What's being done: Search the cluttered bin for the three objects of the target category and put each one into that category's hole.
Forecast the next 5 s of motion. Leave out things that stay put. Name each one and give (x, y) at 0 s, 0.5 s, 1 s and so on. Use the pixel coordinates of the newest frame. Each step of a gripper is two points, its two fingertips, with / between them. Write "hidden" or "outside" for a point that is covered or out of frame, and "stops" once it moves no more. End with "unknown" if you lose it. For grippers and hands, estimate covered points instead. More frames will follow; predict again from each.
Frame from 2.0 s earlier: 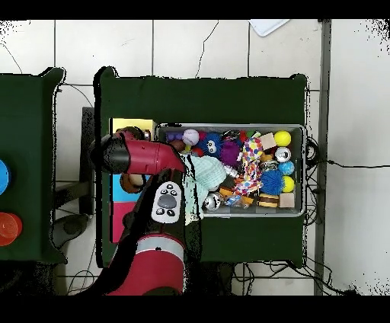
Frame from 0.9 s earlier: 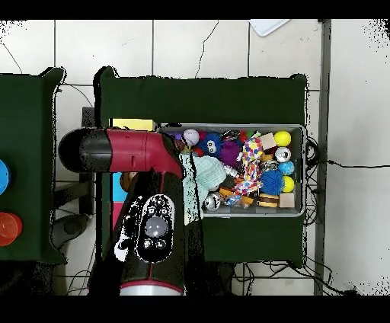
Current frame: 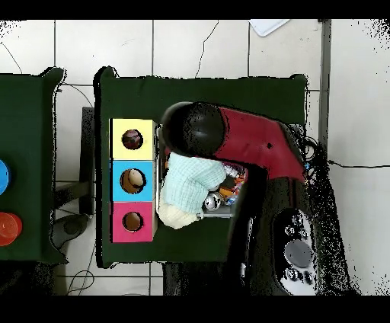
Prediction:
gripper: (195, 116)/(209, 117) (238, 123)/(252, 122) (223, 129)/(235, 127) (212, 138)/(223, 135) (224, 135)/(235, 131) (235, 127)/(247, 122) (246, 132)/(258, 127) (249, 143)/(260, 139) (239, 149)/(249, 144) (237, 149)/(247, 144) (237, 145)/(247, 139)

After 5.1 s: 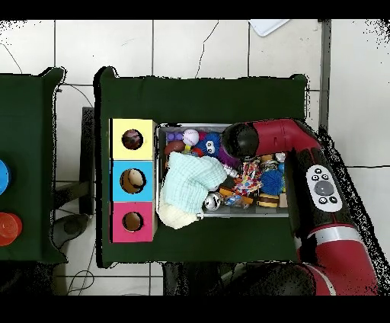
gripper: (237, 144)/(246, 138) (241, 133)/(242, 132) (244, 128)/(244, 128) (253, 131)/(253, 131) (259, 135)/(271, 129) (264, 140)/(276, 134) (251, 146)/(261, 141) (242, 151)/(252, 146) (245, 148)/(245, 148) (242, 142)/(242, 142) (229, 144)/(229, 144)

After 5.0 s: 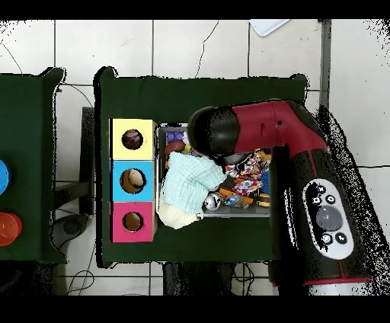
crumpled polka-dot paper: (245, 149) (204, 152) (156, 152) (128, 148) (125, 150) (127, 151) hidden hidden hidden hidden hidden
gripper: (229, 144)/(229, 144) (184, 141)/(184, 141) (135, 140)/(135, 140) (111, 132)/(111, 132) (122, 139)/(122, 139) (132, 143)/(132, 143) (133, 131)/(133, 131) (136, 132)/(136, 132) (133, 138)/(141, 136) (129, 140)/(139, 139) (139, 136)/(153, 136)

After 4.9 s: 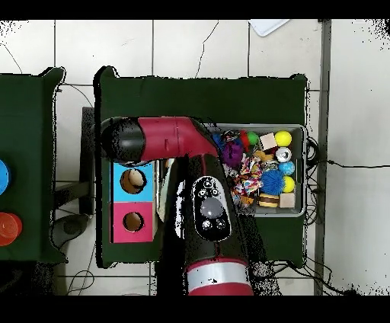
gripper: (139, 136)/(153, 136) (201, 126)/(214, 127) (241, 136)/(253, 135) (236, 146)/(247, 144) (230, 162)/(241, 159) (239, 166)/(250, 163) (248, 171)/(259, 167) (248, 175)/(251, 174) (248, 175)/(248, 175) (252, 175)/(252, 175) (247, 184)/(247, 184)

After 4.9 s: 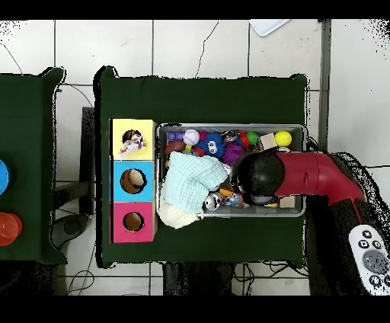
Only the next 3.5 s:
gripper: (252, 182)/(252, 182) (231, 179)/(240, 176) (234, 161)/(247, 157) (234, 159)/(245, 155) (225, 168)/(235, 164) (226, 171)/(236, 167) (232, 169)/(243, 164) (238, 172)/(249, 167)

